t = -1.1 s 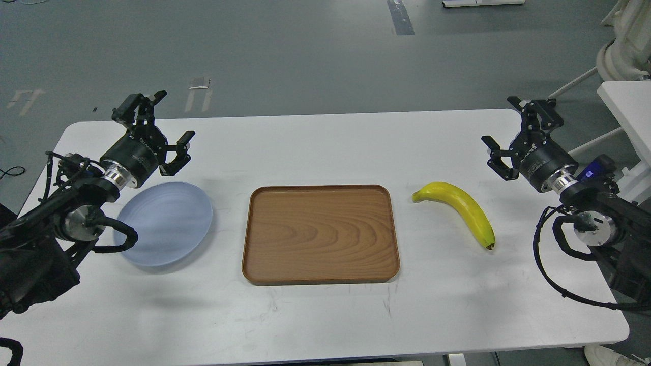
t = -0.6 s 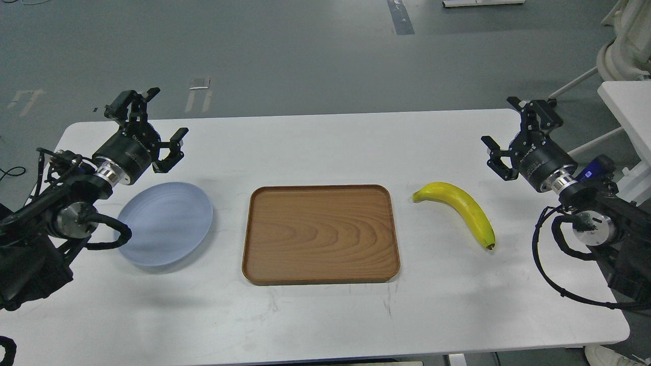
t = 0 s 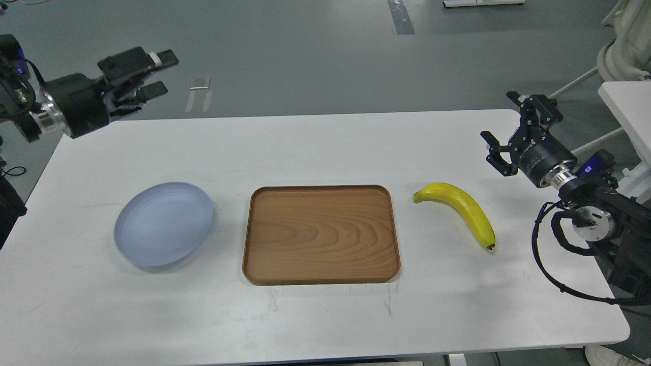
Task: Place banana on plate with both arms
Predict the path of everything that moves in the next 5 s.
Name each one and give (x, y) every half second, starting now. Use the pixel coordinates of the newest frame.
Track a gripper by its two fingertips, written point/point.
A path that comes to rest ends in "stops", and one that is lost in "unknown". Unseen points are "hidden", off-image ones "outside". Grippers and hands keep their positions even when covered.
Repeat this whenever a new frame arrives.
light blue plate: (164, 225) (164, 225) (164, 225) (164, 225) (169, 217) (210, 186) (312, 196) (320, 217) (319, 227) stops
robot's left gripper: (168, 51)/(161, 80) (161, 174)/(129, 170) (138, 205)/(104, 204) (127, 210)/(114, 211) (121, 212)/(121, 212) (162, 157)/(162, 157) (274, 160)/(274, 160) (290, 185)/(290, 185) (300, 198)/(273, 187) (308, 132)/(280, 136) (151, 19)/(175, 62)
robot's right gripper: (513, 94)/(487, 130) (509, 90)/(483, 127) (508, 90)/(482, 127) (509, 90)/(483, 127) (509, 89)/(483, 126) (509, 85)/(483, 122) (513, 83)/(487, 120) (515, 82)/(488, 120) (514, 83)/(487, 121) (515, 89)/(489, 126) (512, 69)/(489, 109)

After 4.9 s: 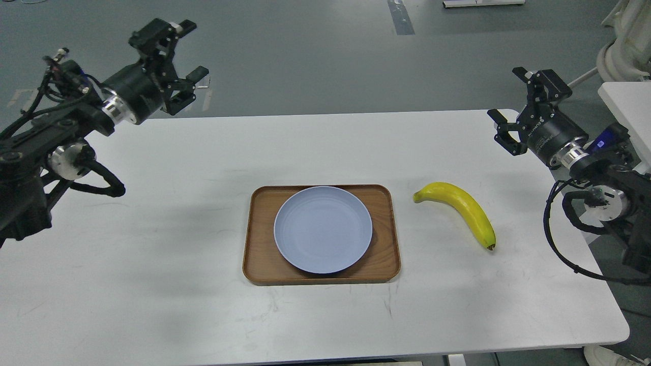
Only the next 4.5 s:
yellow banana: (462, 207) (462, 207) (462, 207) (461, 202) (458, 189) (379, 184) (337, 206) (323, 220) stops
robot's left gripper: (175, 17)/(194, 61) (98, 53)/(132, 92) (103, 54)/(135, 94) (103, 55)/(135, 94) (102, 54)/(135, 94) (103, 50)/(136, 90) (110, 48)/(142, 88) (110, 49)/(142, 89) (109, 48)/(141, 88) (136, 54)/(167, 92)
robot's right gripper: (518, 70)/(493, 109) (462, 116)/(481, 137) (467, 207)/(498, 199) (457, 214)/(474, 208) (463, 207)/(464, 206) (392, 179)/(393, 178) (337, 219)/(344, 214) (322, 220)/(346, 207) (331, 122)/(357, 132) (458, 72)/(438, 111)

